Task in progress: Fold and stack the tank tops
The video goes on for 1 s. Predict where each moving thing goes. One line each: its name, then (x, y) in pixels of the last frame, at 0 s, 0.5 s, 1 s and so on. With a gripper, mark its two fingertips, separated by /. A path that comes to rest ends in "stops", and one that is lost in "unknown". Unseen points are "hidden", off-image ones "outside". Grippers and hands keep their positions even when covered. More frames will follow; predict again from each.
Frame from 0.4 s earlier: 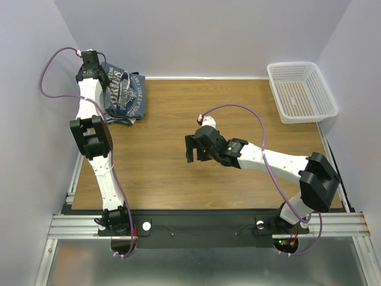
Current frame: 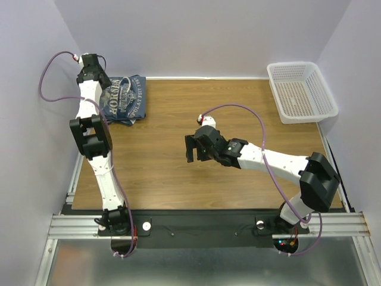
robot's left gripper: (95, 92)/(106, 85) (123, 82)/(139, 75) (170, 130)/(187, 131)
robot's right gripper: (187, 154)/(206, 151) (191, 142)/(211, 139) (217, 143)/(237, 143)

